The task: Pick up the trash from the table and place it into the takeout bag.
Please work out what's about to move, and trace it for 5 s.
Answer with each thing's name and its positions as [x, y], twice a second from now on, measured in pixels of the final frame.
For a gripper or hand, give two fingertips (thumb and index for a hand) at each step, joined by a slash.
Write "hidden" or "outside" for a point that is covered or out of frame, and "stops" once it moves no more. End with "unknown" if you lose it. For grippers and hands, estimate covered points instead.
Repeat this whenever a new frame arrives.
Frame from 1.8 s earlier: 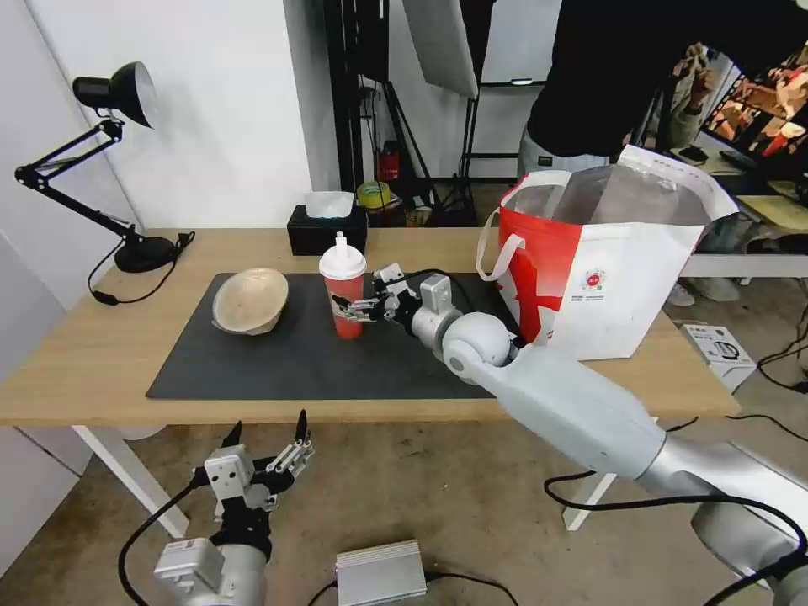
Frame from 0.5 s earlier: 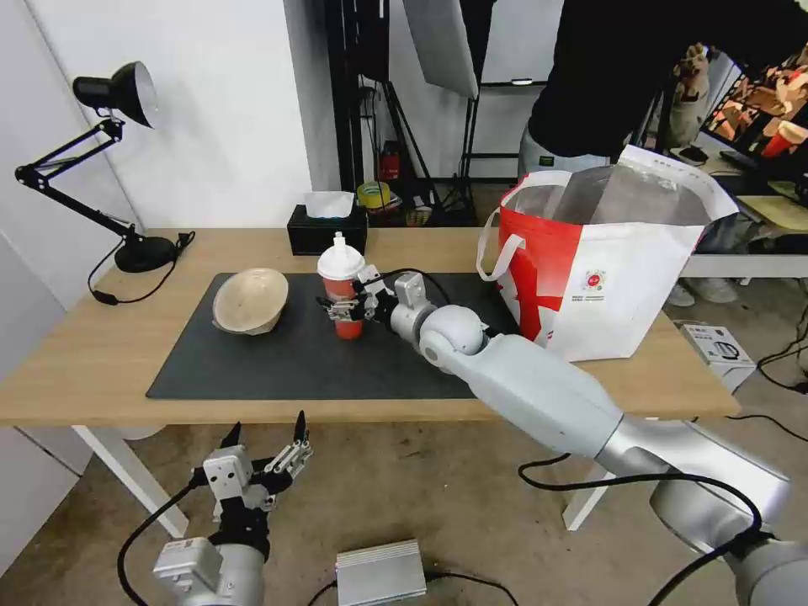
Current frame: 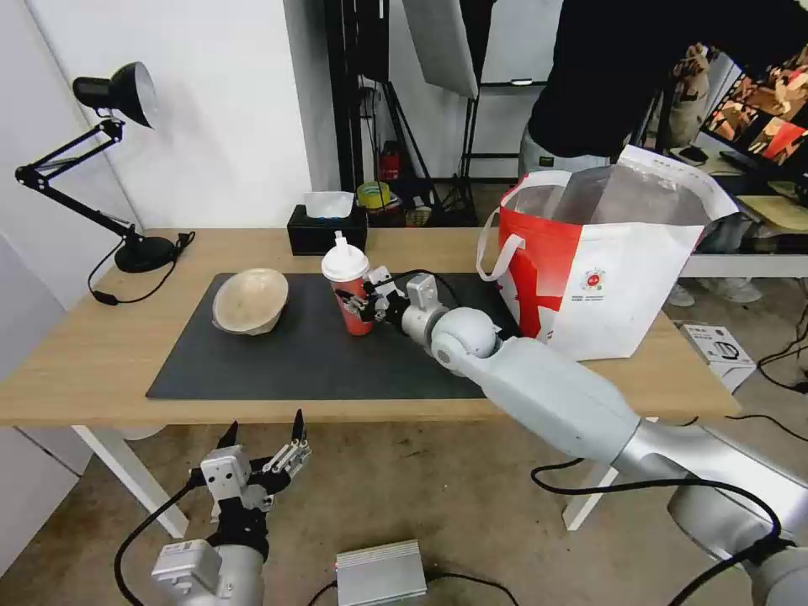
red drink cup with white lid: [351, 288] [374, 261] [432, 198] [505, 172] [564, 145] [594, 135] [597, 147] [594, 161] [594, 174] [601, 179] [602, 187]
robot's right gripper: [348, 285]/[338, 291] [364, 264]/[363, 265] [417, 204]/[415, 205] [493, 177]/[491, 177] [550, 143]/[548, 144] [578, 137]/[576, 137] [585, 154]/[583, 154] [585, 172]/[583, 172] [589, 174]/[587, 175] [599, 176]/[597, 177] [601, 180]/[591, 186]

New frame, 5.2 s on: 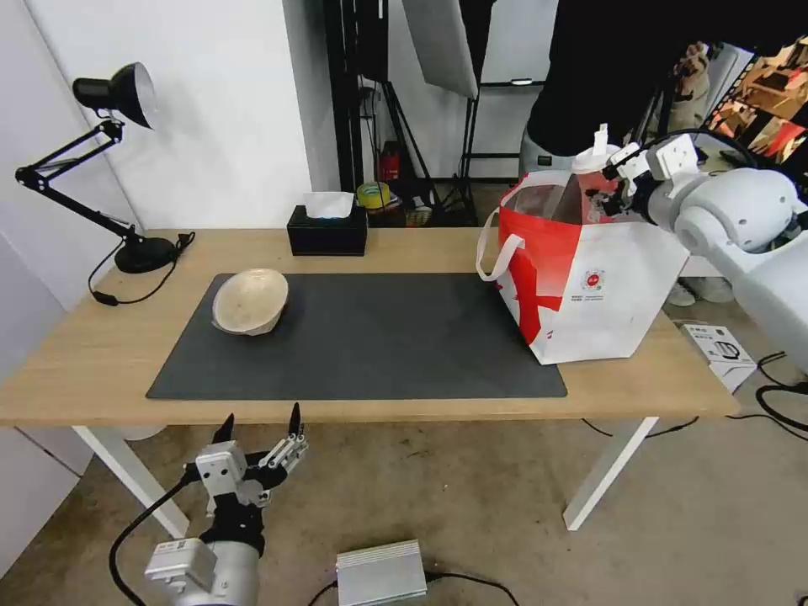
robot's left gripper: [231, 420]/[298, 407] [230, 419]/[298, 405] [233, 418]/[300, 405] [234, 417]/[301, 405] [233, 418]/[300, 405] [234, 417]/[301, 404] [233, 417]/[300, 404] [233, 416]/[300, 403] [231, 414]/[299, 401] [216, 414]/[285, 398] [213, 416]/[284, 399]
robot's right gripper: [610, 178]/[587, 192] [628, 169]/[577, 200] [631, 160]/[577, 195] [626, 162]/[575, 200] [619, 168]/[573, 209] [618, 167]/[572, 208] [622, 159]/[572, 199] [656, 110]/[582, 137] [667, 140]/[583, 158] [632, 221]/[552, 226] [615, 333]/[538, 329]

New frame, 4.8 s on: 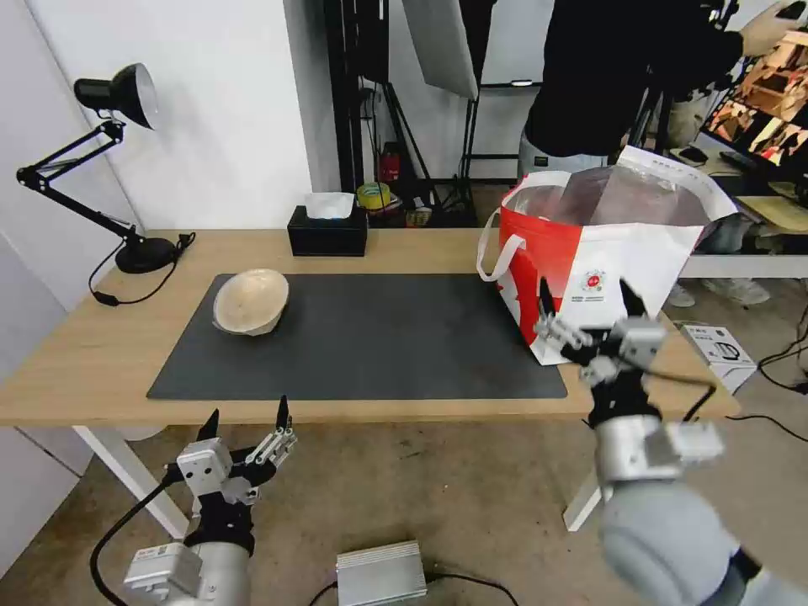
hand on the right: [785, 4]/[802, 24] [765, 13]/[780, 34] [762, 16]/[776, 38] [758, 19]/[772, 43] [755, 23]/[768, 47] stops
robot's left gripper: [215, 416]/[285, 399] [214, 416]/[285, 399] [215, 415]/[285, 399] [215, 415]/[286, 399] [215, 415]/[285, 399] [213, 415]/[283, 398] [200, 408]/[272, 389] [181, 404]/[244, 375] [203, 387]/[237, 345] [181, 349]/[201, 298] [181, 346]/[202, 294]
robot's right gripper: [620, 294]/[543, 292] [625, 361]/[543, 357] [627, 382]/[543, 380] [614, 401]/[534, 400] [611, 410]/[531, 410] stops

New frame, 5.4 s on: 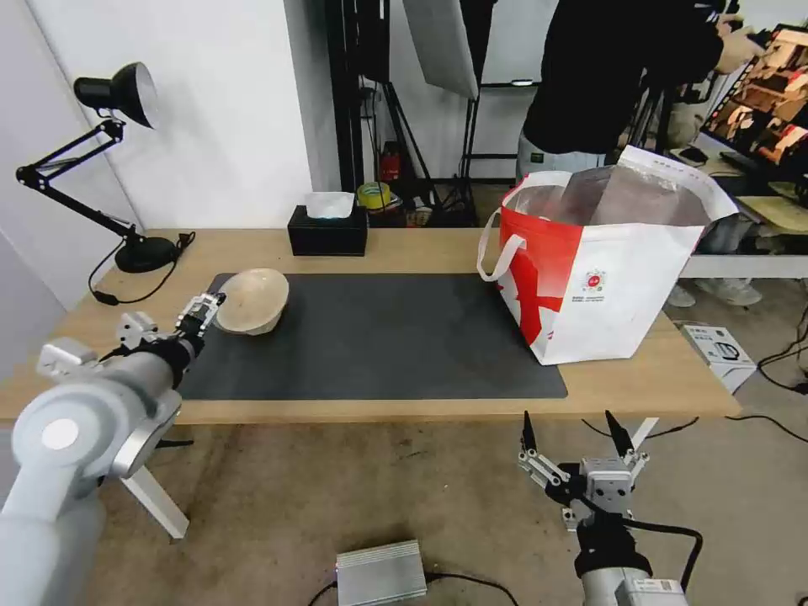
beige paper bowl: [250, 302] [250, 302] [250, 302] [250, 302] [253, 300] [261, 297] [269, 294] [285, 263] [305, 214] [324, 165] [410, 139]
robot's left gripper: [202, 343]/[224, 294] [204, 346]/[226, 298] [218, 341]/[239, 295] [232, 333]/[254, 288] [235, 340]/[256, 296] [235, 340]/[258, 299] [258, 327]/[270, 307] [253, 311]/[254, 311] [250, 277]/[250, 277] [303, 176]/[303, 176] [387, 121]/[388, 121]

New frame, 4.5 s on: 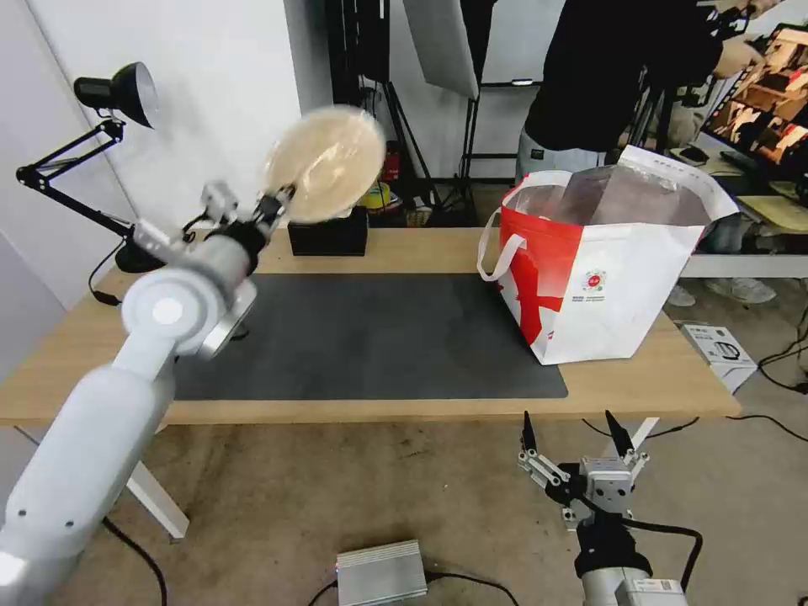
beige paper bowl: [324, 165] [410, 139] [495, 113] [537, 131] [549, 167] [562, 183] [576, 194] [585, 207] hidden hidden hidden
robot's left gripper: [303, 176]/[303, 176] [387, 121]/[388, 121] [462, 128]/[462, 127] [500, 145]/[501, 145] [512, 172]/[512, 172] [525, 189]/[525, 189] [538, 181]/[539, 181] [533, 168]/[553, 176] [522, 160]/[567, 179] [495, 118]/[548, 144] [349, 103]/[416, 124]

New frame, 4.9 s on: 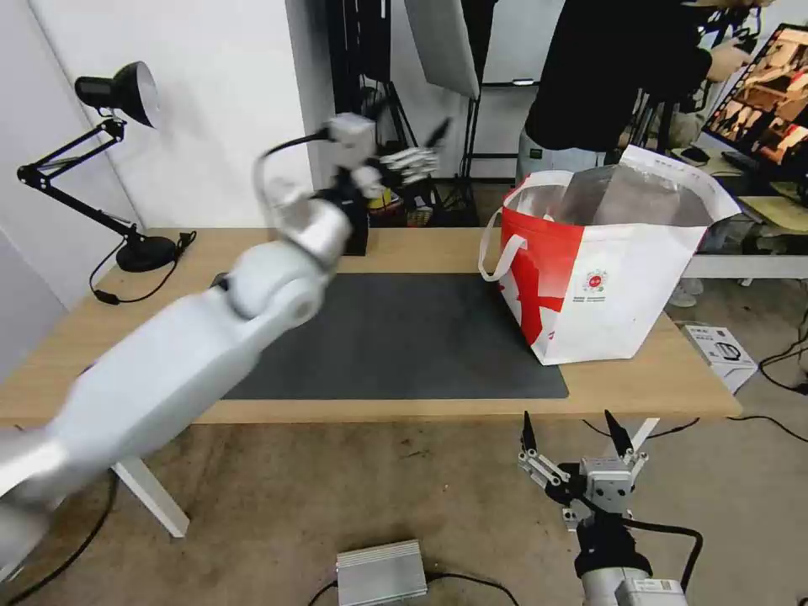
robot's left gripper: [373, 101]/[438, 122] [236, 180]/[309, 198] [178, 289]/[261, 292] [186, 368]/[268, 363] [195, 423]/[277, 415] [198, 437]/[279, 428] stops

